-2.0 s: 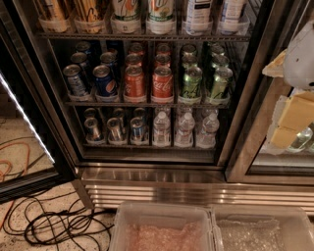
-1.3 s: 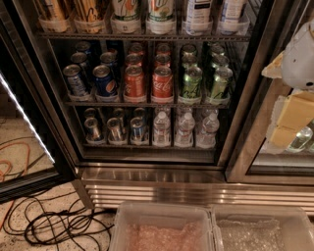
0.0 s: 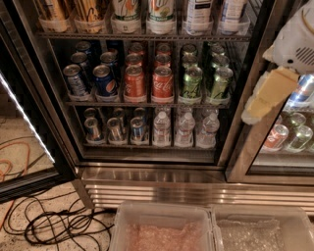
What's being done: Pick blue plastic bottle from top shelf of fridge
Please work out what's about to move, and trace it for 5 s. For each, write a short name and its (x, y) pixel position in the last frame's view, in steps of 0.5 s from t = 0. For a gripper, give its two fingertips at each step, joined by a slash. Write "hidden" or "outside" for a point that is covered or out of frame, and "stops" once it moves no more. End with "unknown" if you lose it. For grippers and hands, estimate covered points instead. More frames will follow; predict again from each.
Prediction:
robot gripper with yellow fingers: (247, 121)/(263, 55) (234, 95)/(272, 38) (227, 88)/(269, 33) (219, 85)/(264, 32) (206, 74)/(253, 27) (203, 69)/(250, 25) (201, 64)/(248, 24) (199, 48)/(242, 18) (194, 39)/(233, 16) (190, 37)/(228, 16) (186, 36)/(224, 16)

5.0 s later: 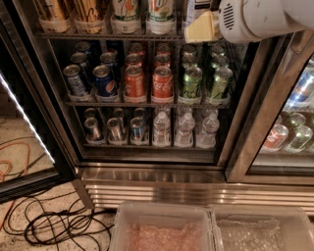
robot gripper with yellow fingers: (186, 36)/(224, 16) (177, 34)/(216, 15) (175, 28)/(214, 15) (179, 19)/(216, 11) (182, 10)/(218, 7) (178, 8)/(217, 5) (173, 7)/(215, 4) (174, 6)/(214, 4) (176, 4)/(213, 3) (178, 2)/(212, 2) (180, 2)/(211, 1)

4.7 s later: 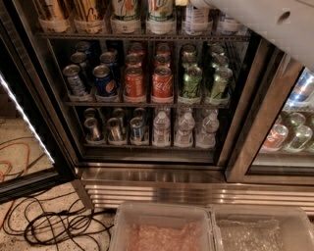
plastic bottle with blue and white label: (198, 15) (197, 15) (197, 15) (197, 15) (197, 15) (198, 14) (200, 11) (201, 8) (199, 7) (196, 6) (193, 5)

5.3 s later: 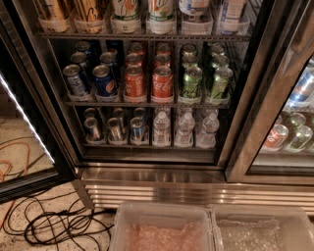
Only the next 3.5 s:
plastic bottle with blue and white label: (194, 5) (196, 12) (193, 23) (190, 31) (188, 34) (185, 38) (184, 41) (176, 60)
robot gripper with yellow fingers: outside outside outside (173, 33)/(206, 37) (170, 37)/(203, 41) (166, 43)/(199, 47) (165, 46)/(198, 49) (158, 67)/(189, 71)

